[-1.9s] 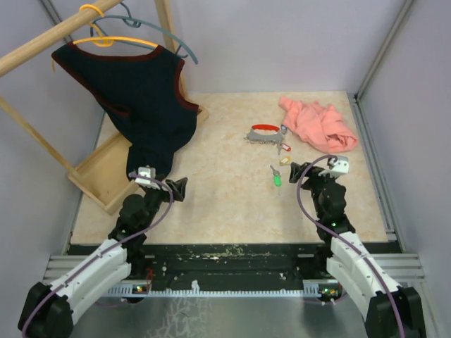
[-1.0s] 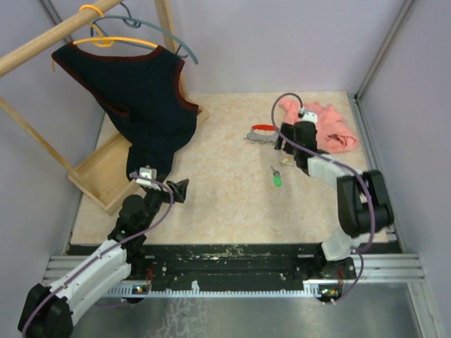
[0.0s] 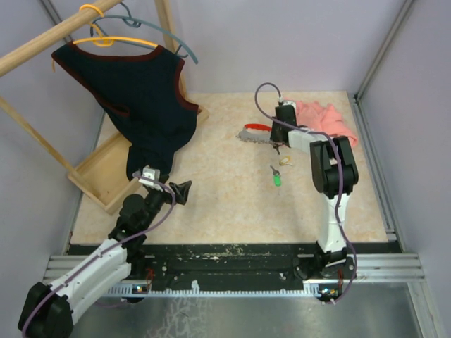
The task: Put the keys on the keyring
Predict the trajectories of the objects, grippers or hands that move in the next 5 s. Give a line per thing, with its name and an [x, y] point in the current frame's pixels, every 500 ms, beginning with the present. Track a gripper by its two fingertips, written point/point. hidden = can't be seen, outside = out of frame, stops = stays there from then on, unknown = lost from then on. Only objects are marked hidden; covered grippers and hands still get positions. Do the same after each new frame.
grey keyring holder with red handle: [259, 134] [234, 168] [220, 187] [218, 190] [218, 188] [219, 187] [214, 183] [207, 185] stops
robot's left gripper: [170, 175]/[190, 181] [173, 177]/[192, 183] [183, 181]/[201, 188] [198, 178]/[209, 185] [212, 180]/[213, 182] [215, 181]/[215, 181] [219, 168]/[219, 168] [213, 175]/[213, 175] [214, 177]/[214, 177] [216, 176]/[216, 176] [218, 177]/[218, 177]
robot's right gripper: [273, 138]/[274, 138] [242, 161]/[242, 161] [233, 171]/[233, 171] [228, 174]/[228, 174] [226, 175]/[226, 175] [230, 176]/[233, 171] [244, 176]/[254, 166] [236, 182]/[245, 172] [228, 189]/[232, 184] [225, 190]/[227, 186] [225, 189]/[227, 185]

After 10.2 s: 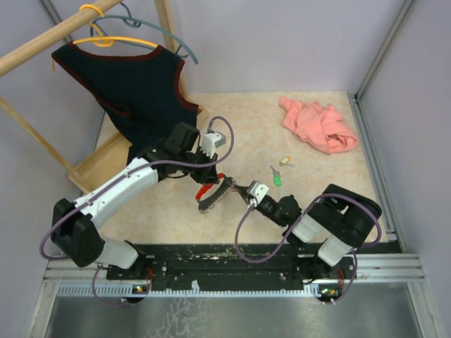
grey keyring holder with red handle: [214, 193] [224, 198] [222, 190] [226, 204] [226, 205] [225, 206] [225, 206] [225, 206] [228, 206] stops
robot's left gripper: [218, 181]/[218, 181] [210, 192]/[215, 194] [206, 178]/[212, 184] [208, 177]/[213, 185] [215, 182]/[217, 194] [219, 185]/[221, 192] [224, 185]/[224, 188] stops
robot's right gripper: [233, 185]/[234, 185] [233, 182]/[234, 181] [226, 174]/[226, 173] [231, 183]/[231, 182] [231, 184]/[231, 183] [227, 184]/[227, 184] [226, 184]/[226, 184] [225, 185]/[226, 184] [226, 186]/[226, 186] [230, 188]/[230, 185] [229, 188]/[230, 185]

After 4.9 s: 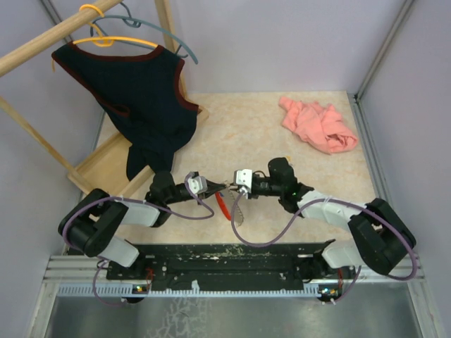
grey keyring holder with red handle: [230, 206] [229, 210] [229, 210] [230, 211] [228, 210] [223, 205] stops

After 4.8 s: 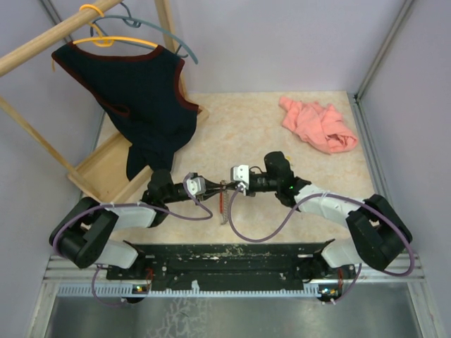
key with green tag: hidden hidden hidden [276, 177] [276, 177] [272, 177] [264, 178] stops
robot's left gripper: [225, 187]/[225, 189] [225, 188]/[225, 188] [221, 185]/[221, 185] stops
robot's right gripper: [225, 187]/[225, 187] [225, 188]/[225, 187] [235, 175]/[240, 166] [269, 167]/[277, 165] [273, 169]/[282, 168] [270, 178]/[277, 177] [259, 178]/[264, 176] [264, 177]/[266, 176] [262, 177]/[265, 176] [264, 178]/[266, 177] [262, 176]/[262, 176]

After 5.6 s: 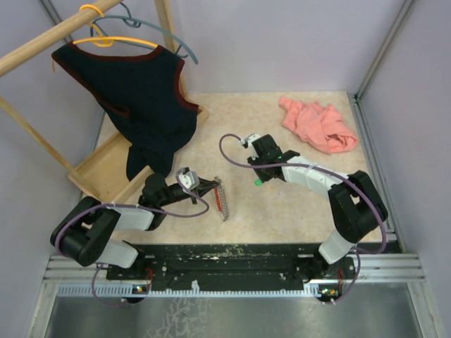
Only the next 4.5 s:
key with green tag: [262, 180] [259, 180] hidden hidden hidden [244, 182] [249, 179] hidden [254, 200] [251, 191]
robot's right gripper: [261, 176]/[266, 173] [265, 182]/[268, 178] [266, 180]/[268, 177] [265, 178]/[265, 178] [251, 176]/[251, 176] [241, 180]/[241, 180] [244, 177]/[244, 177] [254, 184]/[254, 184] [256, 195]/[256, 195] [248, 185]/[248, 185]

